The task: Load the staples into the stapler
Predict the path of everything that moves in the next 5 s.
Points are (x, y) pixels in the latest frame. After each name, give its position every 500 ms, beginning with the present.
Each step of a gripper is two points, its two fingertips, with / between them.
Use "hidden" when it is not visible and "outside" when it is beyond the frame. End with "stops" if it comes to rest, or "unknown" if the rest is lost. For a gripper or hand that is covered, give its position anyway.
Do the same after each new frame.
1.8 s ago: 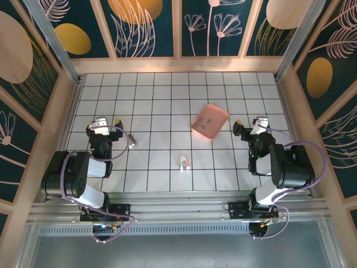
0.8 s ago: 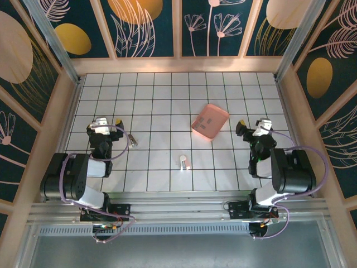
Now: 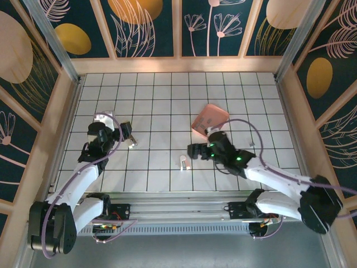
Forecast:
pink and white stapler: (185, 163) (185, 163) (185, 163) (185, 163) hidden (167, 136) (162, 132) (161, 131) (163, 130) (166, 131) (166, 132)
robot's left gripper: (112, 122)/(127, 122) (113, 129)/(128, 128) (113, 130)/(127, 127) (112, 130)/(127, 128) (126, 118)/(138, 117) (146, 120)/(154, 123) (153, 125)/(160, 129) (156, 126)/(161, 129) (160, 127)/(160, 127) (163, 127)/(163, 129) (163, 133)/(163, 136)
robot's right gripper: (191, 147)/(208, 145) (175, 162)/(192, 160) (178, 163)/(191, 162) (180, 164)/(188, 163) (176, 153)/(181, 150) (169, 139)/(172, 134) (163, 134)/(166, 129) (161, 133)/(164, 128) (160, 133)/(166, 125) (175, 136)/(182, 125) (170, 139)/(173, 126)

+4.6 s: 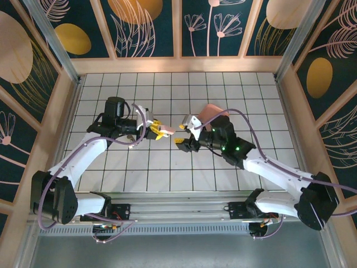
pink and white stapler: (166, 131) (166, 132) (166, 134) (166, 135) (166, 132) (172, 126) (166, 122) (166, 122) (166, 122) (169, 126) (171, 128)
robot's left gripper: (163, 128)/(163, 130) (163, 133)/(163, 136) (163, 134)/(163, 137) (163, 133)/(163, 136) (163, 128)/(163, 135) (158, 125)/(161, 135) (162, 127)/(166, 137) (162, 122)/(166, 130) (157, 119)/(162, 125) (153, 112)/(160, 118) (155, 114)/(162, 124)
robot's right gripper: (174, 139)/(180, 127) (169, 140)/(172, 127) (168, 141)/(169, 132) (168, 141)/(169, 132) (168, 137)/(169, 133) (173, 130)/(176, 129) (167, 126)/(170, 126) (167, 126)/(169, 126) (169, 126)/(171, 126) (171, 138)/(174, 139) (176, 135)/(179, 137)

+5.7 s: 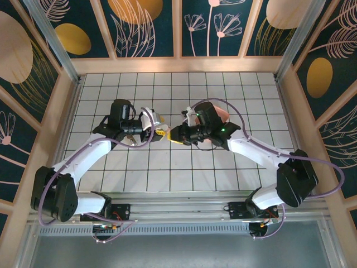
pink and white stapler: (164, 130) (163, 130) (163, 117) (163, 112) (162, 111) (164, 113) (170, 124) (170, 133) (175, 136) (177, 137) (178, 137)
robot's left gripper: (164, 121)/(166, 132) (164, 126)/(165, 130) (162, 118)/(164, 119) (161, 115)/(163, 116) (161, 113)/(163, 114) (160, 112)/(164, 115) (144, 112)/(156, 113) (126, 119)/(140, 116) stops
robot's right gripper: (168, 138)/(171, 139) (167, 137)/(170, 138) (171, 118)/(180, 119) (166, 107)/(175, 109) (165, 104)/(173, 106) (167, 104)/(170, 105) (173, 112)/(177, 113) (168, 126)/(172, 126) (172, 129)/(176, 129) (176, 130)/(180, 129) (173, 129)/(182, 129)

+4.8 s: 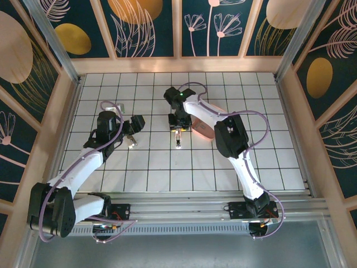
small staple strip: (252, 145) hidden (252, 145) (252, 145) (252, 145) (252, 145) (252, 145) (252, 145) (252, 145) (243, 135) (219, 110)
robot's left gripper: (128, 122)/(142, 118) (132, 118)/(145, 116) (151, 112)/(162, 114) (154, 110)/(166, 112) (158, 106)/(169, 108) (161, 104)/(172, 106) (164, 103)/(175, 105) (167, 101)/(177, 103) (167, 102)/(178, 104) (171, 99)/(180, 102) (181, 88)/(184, 100)
robot's right gripper: (175, 130)/(181, 130) (177, 123)/(188, 123) (231, 129)/(240, 134) (240, 133)/(248, 139) (213, 113)/(220, 117) (238, 127)/(243, 132) (251, 143)/(255, 148) (251, 142)/(255, 147) (252, 143)/(254, 146) (246, 135)/(248, 137) (218, 107)/(220, 108)

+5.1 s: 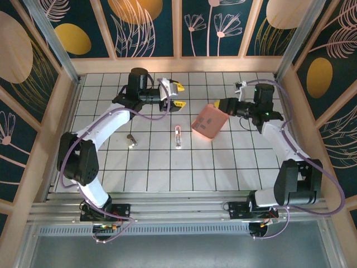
small staple strip: (214, 104) (195, 109) (174, 139) (153, 169) (149, 175) (149, 175) (149, 175) (149, 175) (147, 176) hidden (184, 160)
robot's left gripper: (184, 90)/(185, 103) (193, 100)/(192, 113) (191, 103)/(190, 117) (186, 99)/(188, 115) (172, 102)/(181, 111) (150, 154)/(162, 152) (143, 172)/(153, 170) (144, 176)/(151, 174) (145, 175)/(147, 175) (174, 154)/(176, 154) (181, 158)/(187, 158)
robot's right gripper: (215, 104)/(216, 104) (200, 107)/(200, 107) (197, 107)/(197, 107) (201, 108)/(202, 107) (207, 112)/(210, 113) (202, 125)/(206, 126) (201, 129)/(204, 130) (202, 130)/(204, 131) (202, 131)/(205, 132) (209, 133)/(212, 134) (217, 136)/(220, 138)

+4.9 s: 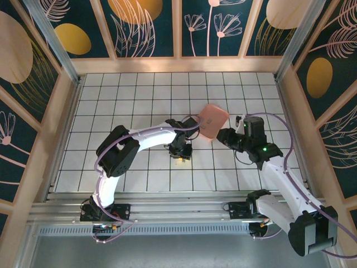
robot's left gripper: (182, 158)/(186, 159) (177, 146)/(188, 147) (142, 133)/(157, 129) (130, 133)/(148, 130) (130, 134)/(148, 132) (130, 134)/(147, 132) (130, 134)/(147, 132) (129, 134)/(147, 132) (130, 131)/(147, 128) (132, 129)/(149, 127) (132, 129)/(150, 127)
robot's right gripper: (217, 135)/(220, 136) (215, 141)/(218, 143) (193, 148)/(199, 151) (181, 153)/(187, 155) (182, 158)/(188, 159) (181, 157)/(186, 157) (182, 157)/(186, 158) (183, 155)/(186, 155) (179, 137)/(182, 138) stops

